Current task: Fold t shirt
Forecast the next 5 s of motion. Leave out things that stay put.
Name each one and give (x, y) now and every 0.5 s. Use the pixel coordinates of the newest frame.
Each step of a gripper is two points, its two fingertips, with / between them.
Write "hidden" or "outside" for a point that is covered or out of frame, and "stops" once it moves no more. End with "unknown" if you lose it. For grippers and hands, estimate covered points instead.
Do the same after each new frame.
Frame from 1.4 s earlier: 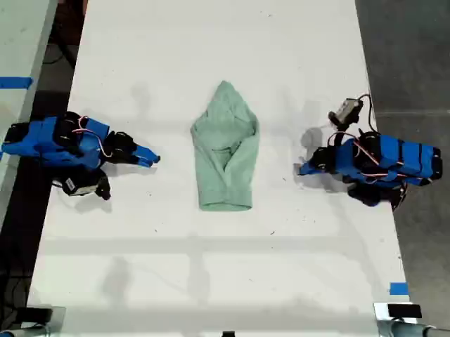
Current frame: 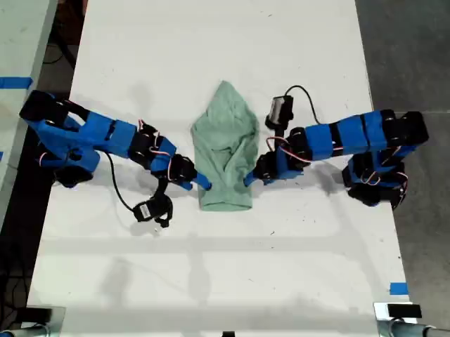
green hooded shirt: (226, 150) (225, 150) (225, 150) (225, 149) (224, 147) (225, 143) (226, 138) stops
robot's left gripper: (199, 189)/(209, 189) (205, 207)/(206, 207) (206, 207)/(206, 207) (203, 212)/(204, 212) (203, 180)/(204, 180) (206, 109)/(213, 105) (147, 61)/(147, 61) (152, 158)/(152, 158) (154, 161)/(154, 161) (154, 160)/(154, 160) (156, 160)/(158, 159)
robot's right gripper: (259, 179)/(272, 181) (250, 185)/(263, 185) (254, 192)/(267, 192) (246, 203)/(247, 203) (232, 167)/(234, 168) (249, 108)/(262, 111) (294, 95)/(296, 96) (309, 158)/(310, 158) (305, 172)/(306, 172) (305, 171)/(306, 171) (304, 168)/(305, 168)

